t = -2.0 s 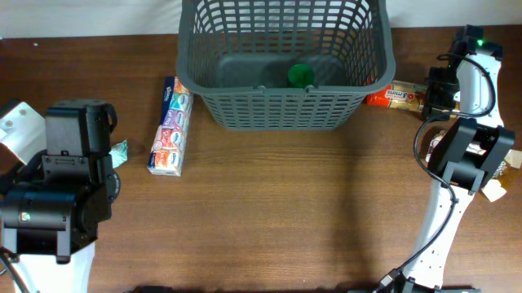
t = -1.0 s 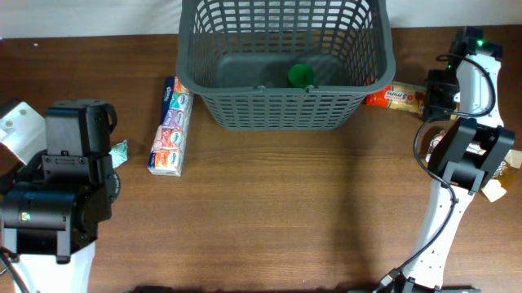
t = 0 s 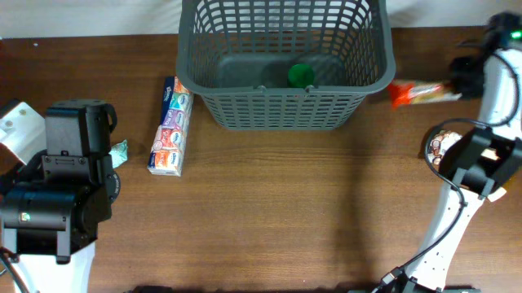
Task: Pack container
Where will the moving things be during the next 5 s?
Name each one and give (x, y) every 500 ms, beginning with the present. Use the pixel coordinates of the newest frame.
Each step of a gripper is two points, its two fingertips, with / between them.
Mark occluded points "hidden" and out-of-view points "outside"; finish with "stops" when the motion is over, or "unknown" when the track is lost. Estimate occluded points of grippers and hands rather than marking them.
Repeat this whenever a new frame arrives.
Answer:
spaghetti packet with orange ends: (445, 90) (400, 41) (363, 10) (346, 31) (331, 51) (324, 61) (319, 67) stops
green-lidded jar: (300, 82) (300, 82) (300, 82) (300, 82) (299, 82) (288, 74) (278, 66) (272, 63) stops
robot's right gripper: (461, 83)/(461, 84) outside outside (314, 29)/(314, 29) (329, 25)/(329, 25) (320, 41)/(327, 40) (310, 40)/(336, 37) outside (495, 10)/outside outside (516, 145)/(516, 184)

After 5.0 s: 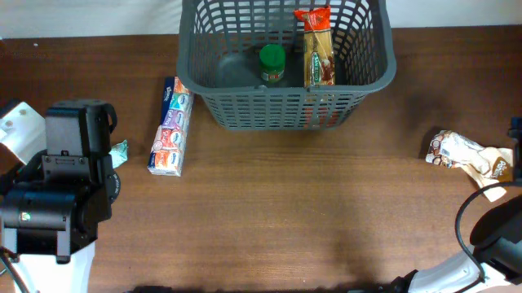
beige and brown pouch: (476, 160) (476, 160) (476, 160) (476, 160) (476, 160) (476, 160) (482, 151) (502, 114) hidden (354, 24) (339, 41)
robot's right gripper: (517, 144)/(518, 184) (491, 133)/(485, 168) (470, 141)/(468, 173) (465, 147)/(464, 178) (464, 149)/(463, 179) (464, 150)/(463, 176) (460, 166)/(460, 166) outside outside (350, 1)/(351, 1) (334, 34)/(335, 34)

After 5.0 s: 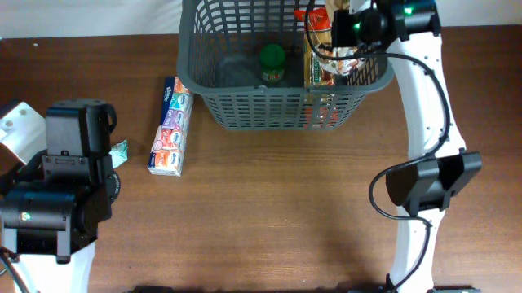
beige and brown pouch: (339, 41) (335, 58) (333, 66) stops
robot's left gripper: (16, 177)/(64, 133) (16, 177)/(64, 133) (16, 177)/(64, 133) (16, 177)/(64, 133) (16, 177)/(64, 133) (29, 173)/(77, 131) (66, 154)/(113, 119) (127, 123)/(168, 114) (132, 121)/(170, 117) (147, 133)/(182, 131) (158, 138)/(193, 138)
robot's right gripper: (334, 34)/(335, 34) (325, 43)/(340, 43) (321, 5)/(361, 5) outside outside (490, 92)/outside (483, 102)/outside stops

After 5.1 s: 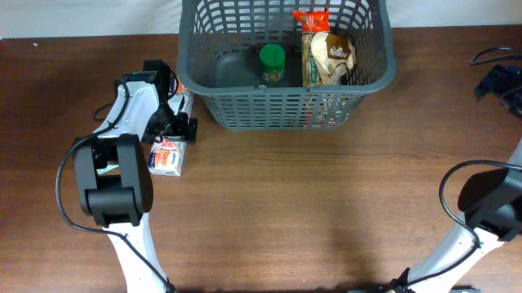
multicoloured tissue multipack: (171, 126) (172, 126) (179, 81) (185, 35) (196, 13) (214, 24) (232, 35) (236, 40) stops
robot's left gripper: (158, 140)/(193, 140) (165, 142)/(185, 142) (157, 129)/(163, 128) (88, 25)/(96, 21) outside (235, 39)/(243, 38) (236, 47)/(243, 47) (225, 58)/(254, 58) (220, 47)/(259, 48) (102, 45)/(155, 23) (70, 100)/(88, 54)

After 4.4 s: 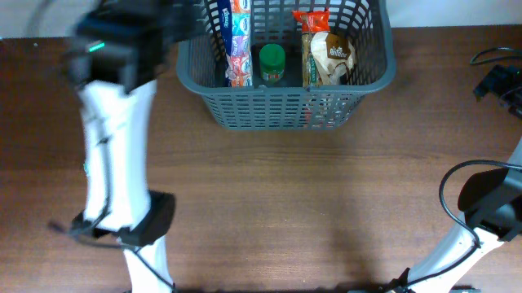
small teal packet: (106, 159) (106, 159) (106, 159) (106, 159) (106, 159) (106, 159) (106, 159) (106, 146) hidden hidden hidden
robot's left gripper: (135, 23)/(189, 11) (66, 81)/(93, 35) (100, 155)/(104, 118) (114, 178)/(116, 144) (103, 180)/(102, 146) (103, 180)/(102, 146) (109, 183)/(109, 152) (113, 157)/(113, 155) outside outside (254, 22)/(256, 22)

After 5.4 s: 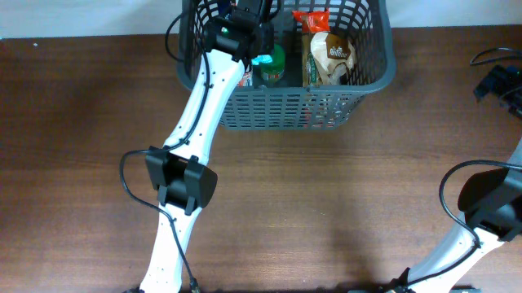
small teal packet: (256, 59) (263, 77) (272, 99) stops
robot's left gripper: (253, 39)/(255, 38) (243, 49)/(268, 48) (229, 35)/(268, 33) (103, 9)/outside (67, 52)/(130, 31) (67, 130)/(130, 109) (91, 190)/(146, 168) (104, 215)/(156, 194) (111, 165)/(164, 153) (136, 167)/(184, 167) (122, 184)/(168, 178)

